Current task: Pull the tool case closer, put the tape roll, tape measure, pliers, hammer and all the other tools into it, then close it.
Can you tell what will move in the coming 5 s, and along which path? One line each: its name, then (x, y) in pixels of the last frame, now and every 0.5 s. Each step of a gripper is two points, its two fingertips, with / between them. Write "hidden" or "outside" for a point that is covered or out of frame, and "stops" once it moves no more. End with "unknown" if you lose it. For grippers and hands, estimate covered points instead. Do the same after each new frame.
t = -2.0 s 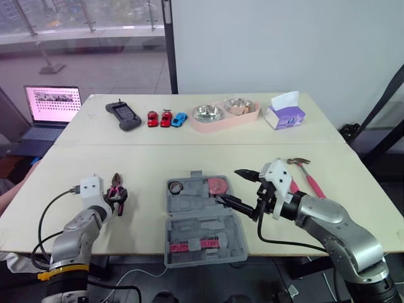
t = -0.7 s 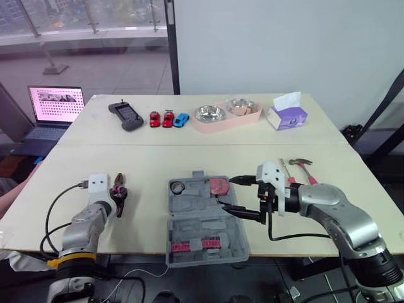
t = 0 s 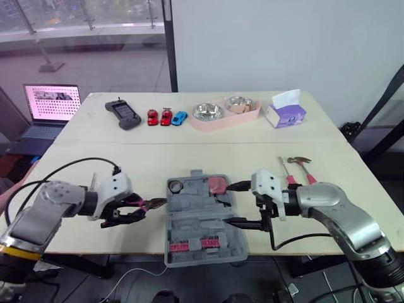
pink and black pliers: (137, 208) (173, 208) (179, 203) (179, 202) (178, 202) (182, 200) (193, 198) (195, 198) (193, 199) (187, 201) (186, 201)
clear tester screwdriver: (90, 190) hidden hidden hidden hidden hidden (86, 191) (86, 191) (85, 191) (81, 193) (81, 193)
left gripper: (141, 199)/(146, 215) (176, 200)/(175, 218) (187, 194)/(185, 212) (187, 194)/(184, 212) (187, 191)/(184, 214) (176, 190)/(175, 218) (144, 193)/(150, 219) (135, 193)/(143, 218) (141, 189)/(150, 216) stops
right gripper: (225, 188)/(223, 220) (202, 189)/(200, 221) (196, 193)/(191, 217) (192, 197)/(188, 212) (191, 199)/(189, 206) (195, 198)/(194, 204) (207, 194)/(206, 200) (208, 193)/(208, 200) (205, 194)/(205, 201) (201, 196)/(201, 202) (199, 196)/(199, 202)

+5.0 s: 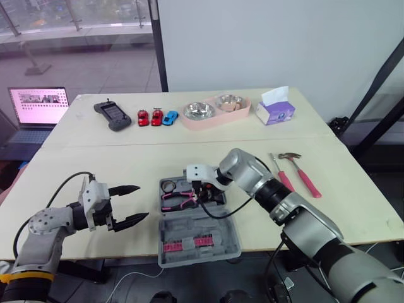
pink and black pliers: (186, 201) (186, 201) (186, 201) (186, 201) (188, 203) (190, 204) (189, 203) (190, 202) (192, 199) (192, 192) (192, 182)
grey tool case: (198, 220) (198, 220) (198, 220) (198, 220) (199, 220) (200, 221) (200, 221) (200, 219) (201, 217) (200, 209) (199, 197)
clear tester screwdriver: (81, 193) (81, 193) (81, 193) (81, 194) (85, 195) (87, 196) stops
black tape roll: (168, 186) (168, 186) (169, 186) (169, 186) (170, 188) (172, 188) (172, 188) (173, 187) (175, 184) (176, 178) (177, 169)
pink tape measure: (210, 184) (211, 184) (211, 184) (211, 184) (212, 186) (214, 186) (213, 186) (214, 185) (216, 184) (216, 178) (215, 170)
left gripper: (141, 187)/(149, 213) (140, 187)/(149, 213) (140, 188)/(150, 213) (139, 190)/(149, 215) (139, 191)/(148, 216) (139, 191)/(149, 215) (143, 201)/(150, 218) (153, 209)/(156, 218) (166, 209)/(166, 213) (171, 203)/(169, 205) (171, 191)/(170, 193)
right gripper: (199, 196)/(199, 202) (195, 193)/(203, 203) (188, 193)/(203, 203) (185, 200)/(191, 206) (184, 205)/(186, 208) (183, 196)/(186, 199) (212, 191)/(214, 194) (231, 196)/(232, 198) (229, 202)/(230, 205) (226, 199)/(228, 201) (224, 189)/(225, 191)

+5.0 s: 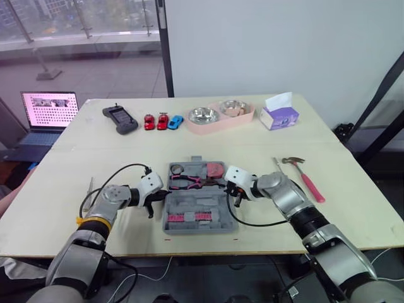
left gripper: (171, 191)/(170, 193) (171, 194)/(170, 195) (171, 195)/(170, 197) (158, 197)/(157, 199) (116, 199)/(122, 207) (70, 202)/(86, 219) (66, 199)/(85, 213) (65, 190)/(92, 196) (73, 189)/(100, 191) (83, 190)/(101, 191) (89, 190)/(96, 190)
right gripper: (224, 189)/(225, 191) (224, 191)/(225, 193) (224, 192)/(225, 194) (237, 191)/(238, 193) (273, 191)/(268, 201) (316, 195)/(300, 215) (304, 193)/(289, 214) (250, 182)/(238, 209) (225, 178)/(215, 207) stops

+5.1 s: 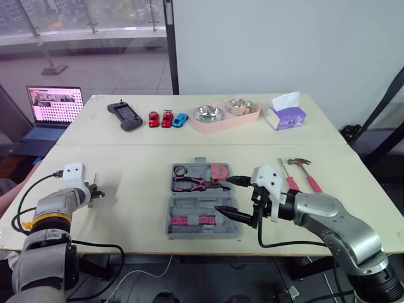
clear tester screwdriver: (93, 191) (132, 167) (168, 187) (189, 193) (196, 196) (197, 198) (196, 198) (195, 198) (196, 198) (198, 196) (196, 191)
left gripper: (90, 190)/(95, 190) (137, 166)/(138, 169) (172, 185)/(172, 189) (193, 191)/(192, 195) (200, 194)/(199, 198) (201, 196)/(200, 201) (200, 196)/(199, 200) (198, 196)/(196, 201) (200, 196)/(199, 201) (201, 194)/(199, 198) (198, 189)/(197, 193)
right gripper: (225, 179)/(214, 206) (229, 178)/(216, 204) (232, 182)/(218, 206) (235, 184)/(219, 208) stops

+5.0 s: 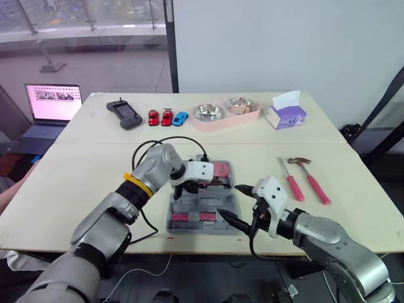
clear tester screwdriver: (196, 191) (195, 194) (196, 193) (194, 194) (193, 196) (194, 197) (195, 198) (194, 202) (193, 203) stops
left gripper: (198, 189)/(197, 193) (199, 192)/(198, 196) (201, 191)/(199, 195) (198, 192)/(197, 196) (198, 194)/(196, 198) (199, 191)/(197, 201) (201, 187)/(197, 205) (199, 179)/(195, 200) (193, 180)/(188, 203) (194, 186)/(188, 211) (195, 187)/(189, 209)

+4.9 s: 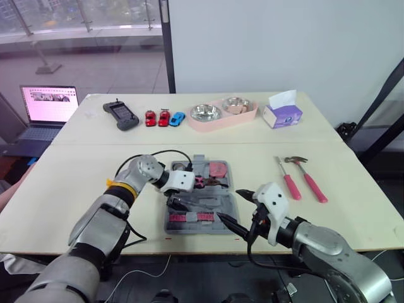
clear tester screwdriver: (190, 203) (194, 194) (194, 193) (194, 192) (189, 191) (192, 193) (191, 193) (191, 194) (191, 196) (192, 199) (193, 201)
left gripper: (194, 187)/(189, 210) (196, 186)/(192, 202) (198, 187)/(194, 201) (196, 190)/(196, 196) (193, 189)/(192, 194) (195, 191)/(194, 196) (195, 191)/(194, 196) (195, 192)/(193, 197) (195, 192)/(193, 198) stops

